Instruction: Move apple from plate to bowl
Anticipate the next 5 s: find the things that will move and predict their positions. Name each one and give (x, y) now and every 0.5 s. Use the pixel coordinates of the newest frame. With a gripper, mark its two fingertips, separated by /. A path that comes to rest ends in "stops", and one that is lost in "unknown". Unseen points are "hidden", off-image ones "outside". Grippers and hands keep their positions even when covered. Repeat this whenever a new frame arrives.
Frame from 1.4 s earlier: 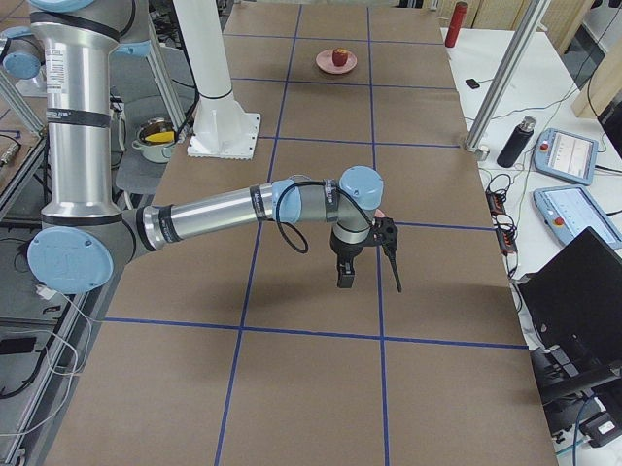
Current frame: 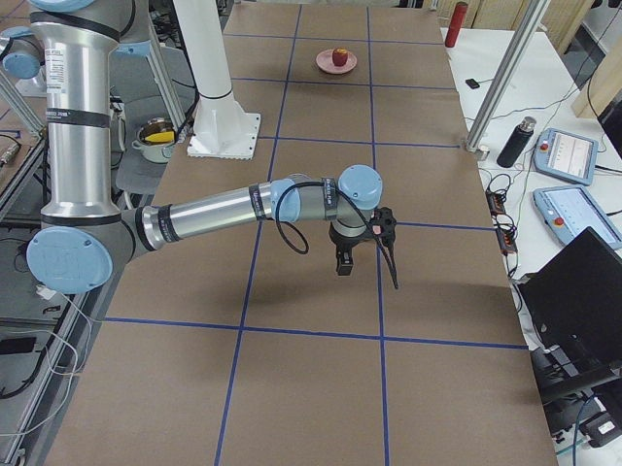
pink bowl: hidden hidden hidden (368, 223) (368, 223) (368, 223) (370, 191) (372, 154) (370, 135) (363, 131) hidden
robot's left gripper: outside/(337, 2) outside/(337, 2) outside/(337, 2) outside/(337, 2) outside/(337, 2) outside/(337, 2) outside/(337, 2) outside/(340, 2) outside/(342, 3) (344, 13)/(341, 20) (346, 31)/(344, 39)
robot's right gripper: (338, 238)/(340, 270) (337, 225)/(342, 254) (349, 219)/(353, 243) (362, 217)/(365, 238) (367, 227)/(371, 250) (366, 231)/(368, 243) (372, 219)/(372, 220) (371, 169)/(370, 170) (366, 137)/(366, 139) (360, 139)/(360, 140) (360, 142)/(359, 143)

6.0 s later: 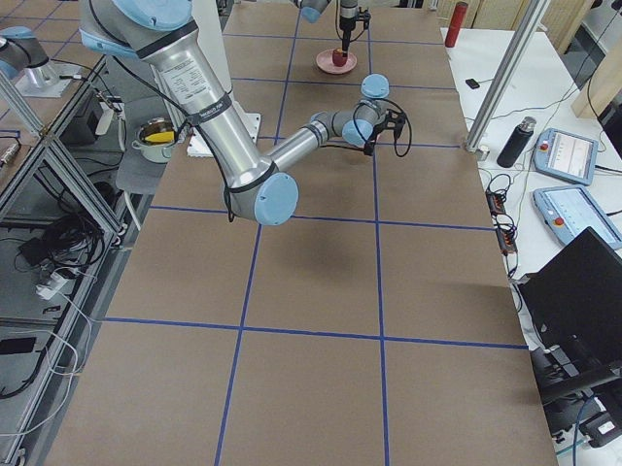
red apple: (339, 57) (339, 57) (339, 57) (339, 57) (339, 57) (342, 59) (348, 72) (357, 94) (366, 116) (367, 125) (365, 128)
robot's left gripper: (345, 49)/(343, 59) (343, 49)/(341, 59) (340, 51)/(339, 61) (339, 52)/(338, 62) (339, 55)/(338, 63) (337, 56)/(336, 63) (348, 62)/(350, 68) (357, 89)/(361, 96) (366, 114)/(372, 123) (362, 122)/(368, 133) (359, 125)/(364, 136)
robot's right gripper: (376, 133)/(369, 153) (378, 139)/(372, 159) (377, 143)/(371, 163) (374, 143)/(368, 163) (378, 149)/(372, 172) (376, 188)/(373, 215) (375, 232)/(378, 260) (372, 249)/(379, 276) (368, 250)/(375, 277) (362, 247)/(368, 276) (354, 253)/(360, 282)

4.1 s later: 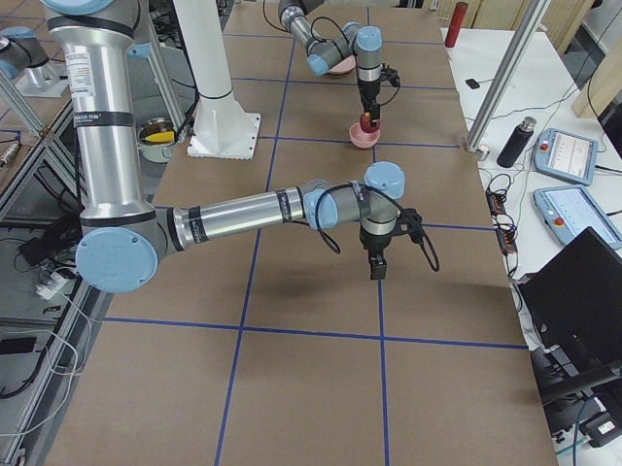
robot's left gripper: (365, 118)/(371, 127) (362, 123)/(367, 133) (359, 126)/(364, 136) (359, 126)/(364, 137) (359, 125)/(365, 137) (358, 121)/(364, 134) (347, 90)/(348, 100) (343, 45)/(341, 55) (336, 17)/(334, 25) stops
robot's right gripper: (367, 249)/(374, 277) (359, 249)/(365, 278) (354, 253)/(358, 282) (351, 253)/(356, 281) (351, 252)/(356, 281) (351, 252)/(356, 281) (351, 253)/(356, 282) (351, 254)/(356, 283) (351, 253)/(356, 282) (351, 255)/(356, 285) (340, 267)/(342, 298)

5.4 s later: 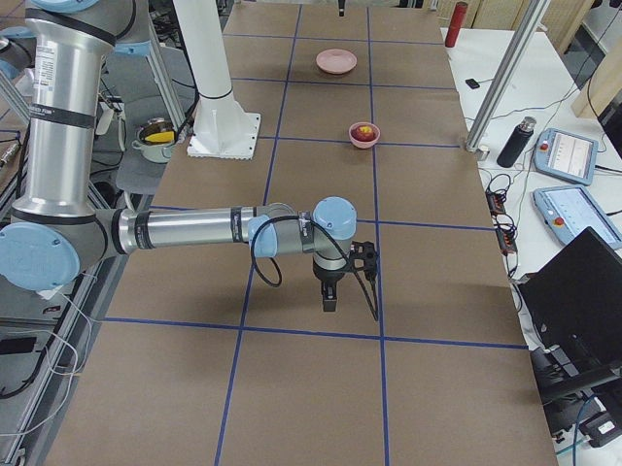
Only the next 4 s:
robot's left gripper: (341, 13)/(340, 19) (343, 12)/(342, 19) (343, 10)/(343, 17) (349, 11)/(348, 18) (348, 10)/(348, 17) (350, 8)/(350, 15) (346, 2)/(348, 9) (345, 0)/(344, 8) (344, 0)/(343, 8)
robot's right gripper: (326, 275)/(328, 307) (325, 282)/(327, 313) (329, 282)/(332, 313) (333, 277)/(338, 308) (338, 273)/(343, 303) (333, 279)/(337, 310) stops

